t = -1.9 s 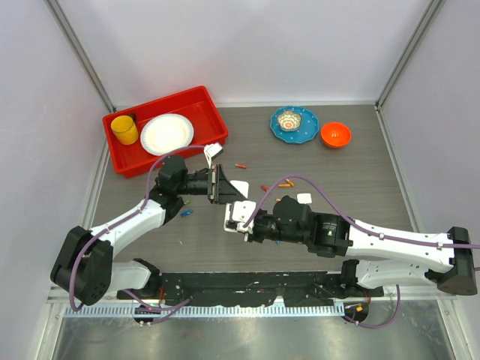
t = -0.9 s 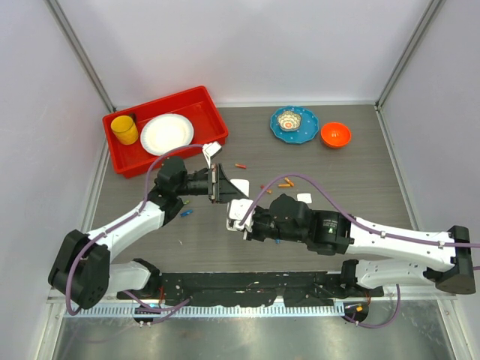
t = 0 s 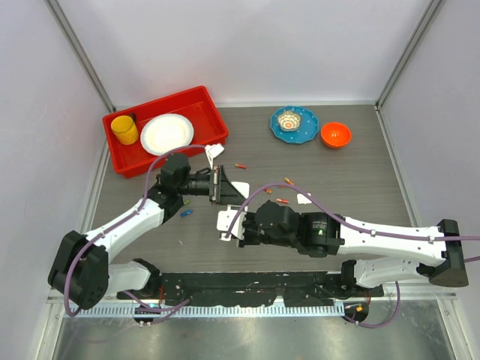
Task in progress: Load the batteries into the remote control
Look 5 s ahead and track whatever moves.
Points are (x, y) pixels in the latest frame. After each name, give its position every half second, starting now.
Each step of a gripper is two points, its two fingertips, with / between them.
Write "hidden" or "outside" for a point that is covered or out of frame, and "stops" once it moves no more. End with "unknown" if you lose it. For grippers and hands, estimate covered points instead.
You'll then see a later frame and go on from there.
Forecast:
white remote control: (238, 207) (238, 207) (238, 206) (238, 205) (238, 204) (238, 204) (238, 203) (238, 203) (239, 200) (239, 195) (239, 193)
robot's left gripper: (247, 201)/(248, 201) (247, 201)/(248, 200) (247, 200)/(247, 199) (247, 199)/(247, 199) (247, 199)/(247, 199) (247, 198)/(247, 198) (247, 198)/(248, 198) (247, 198)/(248, 197) (249, 195)/(249, 194) (248, 188)/(249, 187) (248, 185)/(249, 185)
robot's right gripper: (230, 226)/(230, 225) (230, 226)/(230, 225) (230, 226)/(230, 222) (231, 226)/(232, 221) (232, 226)/(233, 219) (231, 227)/(233, 217) (229, 226)/(231, 215) (230, 229)/(233, 214) (235, 205)/(253, 184) (239, 197)/(259, 186) (232, 216)/(250, 204)

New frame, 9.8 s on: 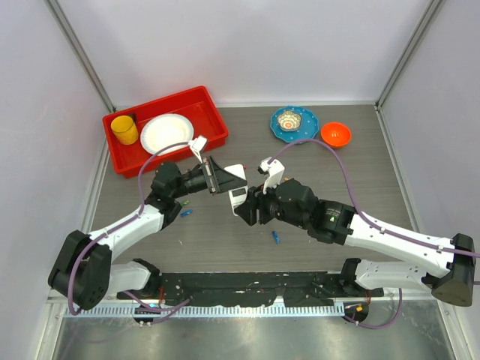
robot's right gripper: (237, 209)/(249, 202) (236, 207)/(248, 201) (236, 207)/(248, 200) (236, 208)/(249, 202) (235, 210)/(251, 202) (235, 211)/(254, 201) (235, 211)/(256, 200) (237, 209)/(258, 199) (240, 206)/(260, 199) (237, 206)/(255, 201) (234, 207)/(249, 202)

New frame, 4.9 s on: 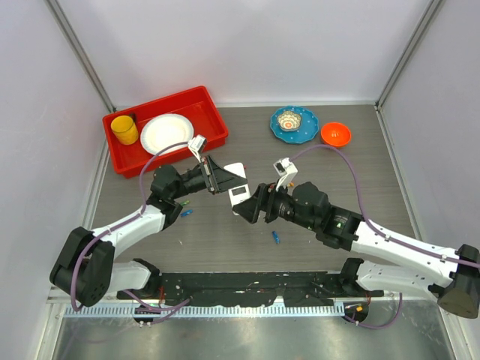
white remote control: (238, 189) (237, 187) (231, 183) (229, 182) (228, 182) (227, 182) (227, 182) (226, 192) (224, 203) (222, 214) (222, 216)
robot's left gripper: (246, 180)/(246, 179) (243, 176)/(244, 175) (235, 174)/(236, 172) (233, 172)/(233, 170) (231, 172)/(232, 170) (231, 171)/(231, 170) (231, 171)/(231, 170) (230, 175)/(231, 174) (233, 186)/(233, 185) (228, 205)/(228, 205) (229, 206)/(229, 206)
robot's right gripper: (234, 207)/(250, 202) (237, 204)/(251, 201) (238, 196)/(250, 197) (234, 195)/(244, 196) (233, 195)/(240, 197) (233, 197)/(238, 197) (234, 197)/(237, 197) (240, 189)/(250, 189) (273, 184)/(294, 184) (268, 216)/(282, 212) (270, 235)/(281, 231)

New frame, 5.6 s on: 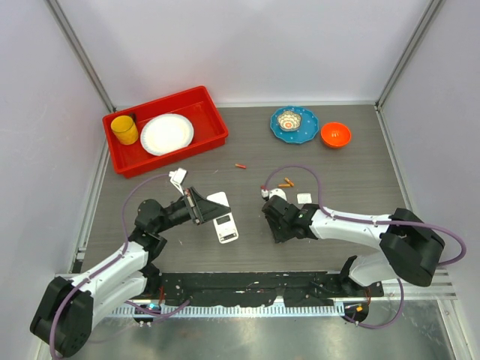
white remote control: (223, 218) (220, 216) (217, 215) (213, 213) (210, 212) (210, 213) stops
robot's left gripper: (229, 207)/(229, 207) (229, 208)/(229, 208) (227, 208)/(227, 208) (217, 201)/(218, 201) (213, 201)/(214, 200) (213, 202)/(214, 201) (213, 203)/(214, 202) stops
robot's right gripper: (275, 237)/(281, 235) (277, 235)/(278, 235) (270, 215)/(271, 215) (260, 206)/(261, 207) (266, 206)/(266, 206) (262, 200)/(266, 207) (249, 191)/(263, 196) (243, 200)/(260, 191) (244, 201)/(260, 192) (245, 197)/(259, 189) (246, 196)/(258, 190)

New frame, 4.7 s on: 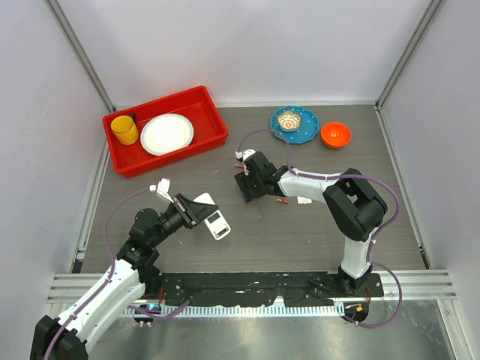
white remote control: (212, 216) (212, 215) (218, 208) (223, 202) hidden hidden hidden hidden hidden hidden hidden
robot's left gripper: (215, 206)/(216, 205) (215, 205)/(216, 204) (217, 202)/(218, 201) (226, 191)/(227, 189) (229, 187)/(229, 185) stops
robot's right gripper: (245, 197)/(259, 189) (247, 195)/(257, 190) (253, 189)/(265, 184) (247, 194)/(260, 186) (236, 207)/(247, 197) (235, 208)/(245, 198) (233, 211)/(243, 200) (232, 212)/(243, 201) (232, 211)/(243, 201) (230, 210)/(244, 196) (221, 203)/(244, 185)

